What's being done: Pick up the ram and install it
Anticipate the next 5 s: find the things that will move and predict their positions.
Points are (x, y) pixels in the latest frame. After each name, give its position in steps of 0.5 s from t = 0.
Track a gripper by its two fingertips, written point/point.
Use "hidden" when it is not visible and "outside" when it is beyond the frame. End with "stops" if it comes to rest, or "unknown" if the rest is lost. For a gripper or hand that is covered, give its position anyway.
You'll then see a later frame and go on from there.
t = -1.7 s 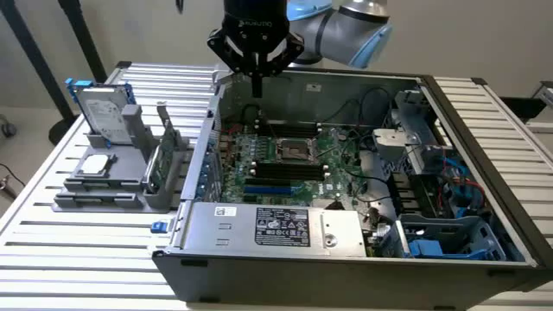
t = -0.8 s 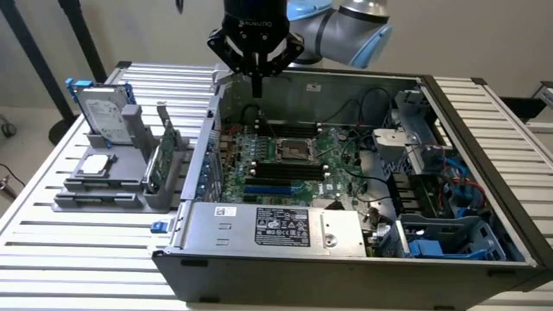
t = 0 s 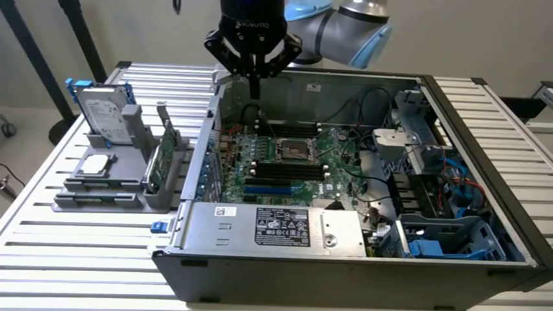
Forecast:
gripper: (253, 95)/(253, 95) (241, 99)/(241, 99) (226, 101)/(225, 101) (211, 103)/(210, 103) (196, 105)/(196, 105) (181, 106)/(181, 106) (167, 108)/(166, 108) (152, 110)/(152, 110) (138, 111)/(138, 111) (124, 113)/(124, 113) (107, 116)/(107, 116)

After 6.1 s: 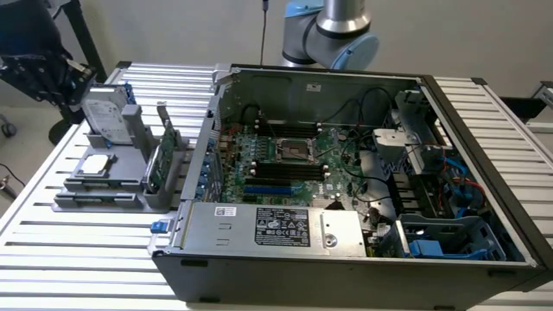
gripper: (77, 121)/(77, 121) (69, 123)/(68, 123) (65, 126)/(64, 126) (62, 130)/(62, 130) (61, 132)/(61, 132) (62, 134)/(61, 134) stops

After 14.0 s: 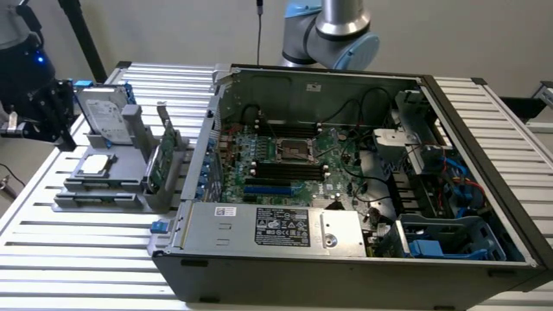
gripper: (68, 150)/(68, 150) (70, 155)/(70, 155) (75, 155)/(68, 165) (78, 157)/(69, 172) (80, 161)/(71, 176) (82, 166)/(73, 181) (84, 170)/(75, 185) (85, 174)/(77, 189) (87, 178)/(78, 193) (89, 182)/(80, 197) (91, 185)/(82, 201)

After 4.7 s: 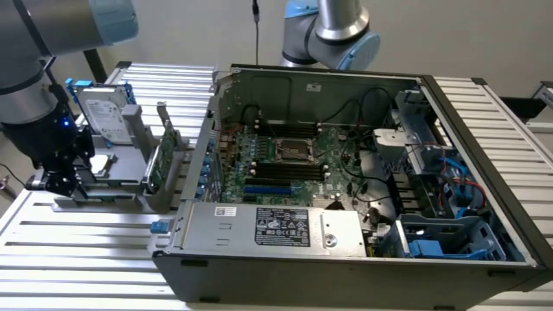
gripper: (89, 184)/(81, 199) (91, 187)/(83, 202) (93, 190)/(86, 205) (95, 192)/(88, 207) (96, 192)/(89, 207) (97, 192)/(90, 206) (98, 191)/(91, 206) (99, 191)/(92, 207) stops

